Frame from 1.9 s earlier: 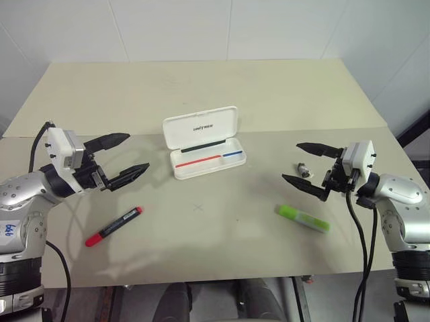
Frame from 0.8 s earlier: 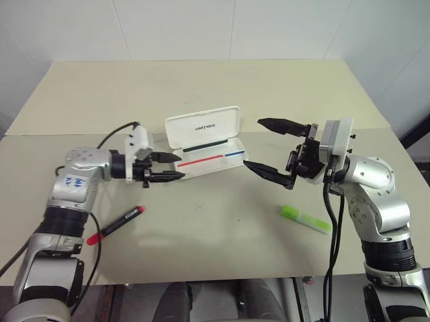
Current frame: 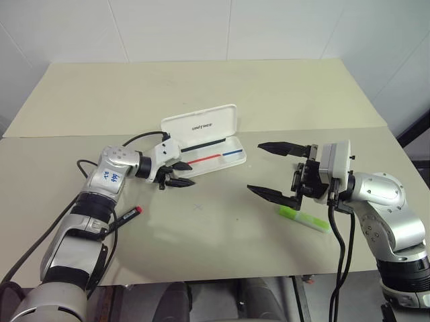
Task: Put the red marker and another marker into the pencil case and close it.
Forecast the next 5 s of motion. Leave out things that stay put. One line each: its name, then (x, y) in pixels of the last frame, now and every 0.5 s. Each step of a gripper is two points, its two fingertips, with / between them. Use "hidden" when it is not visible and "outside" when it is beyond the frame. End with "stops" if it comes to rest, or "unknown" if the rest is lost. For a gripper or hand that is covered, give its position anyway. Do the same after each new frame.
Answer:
white pencil case: (204, 143) (205, 143) (214, 163) (218, 182) stops
red and black marker: (114, 226) (114, 226) (114, 226) (114, 226) (114, 226) (114, 226) (114, 226) (114, 226) (113, 225) (122, 217) (161, 200)
left gripper: (193, 168)/(196, 183) (192, 170)/(194, 177) (195, 191)/(197, 196) (195, 211)/(196, 216) (201, 213)/(202, 220) (207, 211)/(206, 227) (169, 202)/(172, 230) (127, 209)/(136, 238) (111, 219)/(117, 233) (120, 215)/(123, 223) (160, 199)/(161, 206)
right gripper: (257, 146)/(247, 186) (256, 143)/(247, 185) (272, 145)/(261, 181) (286, 152)/(274, 186) (287, 153)/(275, 186) (283, 152)/(270, 185) (265, 148)/(258, 186) (247, 152)/(247, 196) (242, 154)/(244, 200) (247, 152)/(247, 196) (256, 154)/(252, 194)

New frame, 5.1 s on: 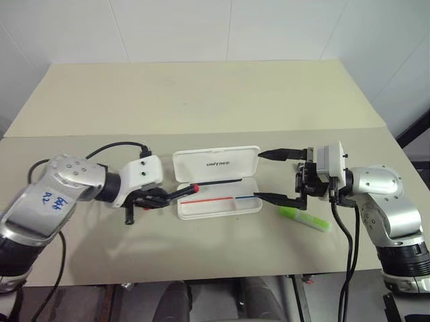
red and black marker: (171, 197) (204, 185) (214, 188) (212, 194) stops
green highlighter: (304, 219) (304, 219) (304, 219) (304, 219) (304, 219) (304, 219) (304, 218) (304, 213) (305, 213) (304, 212) (302, 209)
left gripper: (169, 195)/(170, 203) (202, 184)/(203, 191) (212, 188)/(213, 195) (219, 186)/(220, 199) (213, 181)/(213, 205) (201, 178)/(200, 211) (192, 176)/(189, 215) (187, 176)/(183, 216) (183, 177)/(180, 216) stops
right gripper: (257, 155)/(253, 194) (262, 154)/(254, 192) (263, 154)/(253, 192) (263, 154)/(254, 191) (275, 169)/(267, 204) (289, 189)/(284, 219) (299, 202)/(295, 228) (300, 201)/(297, 217) (300, 198)/(298, 214) (302, 204)/(300, 219) (302, 202)/(300, 215)

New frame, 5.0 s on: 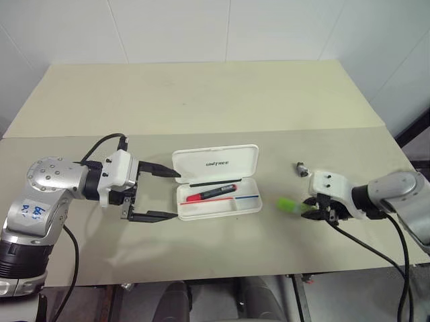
green highlighter: (302, 209) (249, 196) (213, 202) (205, 207) stops
small black and white eraser: (304, 170) (304, 170) hidden hidden hidden (298, 169) hidden (298, 169) stops
left gripper: (181, 176)/(179, 215) (156, 186)/(155, 223) (151, 193)/(152, 229) (151, 193)/(152, 229) (152, 193)/(153, 229) (152, 193)/(154, 229) (155, 188)/(157, 225) (173, 181)/(174, 217) (182, 177)/(182, 213) (183, 168)/(184, 205) (184, 159)/(186, 197)
right gripper: (302, 202)/(300, 215) (248, 188)/(248, 203) (216, 195)/(215, 209) (207, 198)/(207, 215) (204, 197)/(205, 217) (201, 196)/(204, 220) (214, 177)/(217, 208) (282, 156)/(268, 178) (294, 162)/(286, 170) (294, 164)/(288, 171) (294, 166)/(290, 172)

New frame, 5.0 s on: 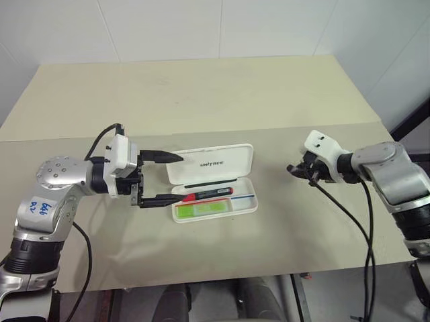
white pencil case: (216, 182) (216, 182) (216, 182) (216, 182) (216, 182) (216, 182) (216, 182) (216, 182) (216, 182) (218, 197) (220, 199)
small black and white eraser: (294, 170) (252, 197) (242, 202) (244, 202) (245, 202) (246, 202) (246, 202) (246, 202) (249, 202) (249, 202) hidden
left gripper: (184, 159)/(186, 197) (174, 174)/(177, 209) (171, 177)/(174, 214) (170, 176)/(174, 213) (170, 173)/(173, 209) (168, 169)/(171, 198) (166, 164)/(168, 181) (164, 158)/(165, 163) (177, 153)/(177, 156) (196, 181)/(196, 184) (206, 199)/(206, 203)
right gripper: (294, 166)/(290, 172) (252, 191)/(252, 199) (242, 197)/(243, 206) (241, 191)/(246, 208) (235, 169)/(241, 198) (240, 159)/(247, 194) (251, 154)/(256, 190) (262, 150)/(266, 187) (260, 148)/(262, 186) (259, 150)/(261, 187) (255, 158)/(255, 195)

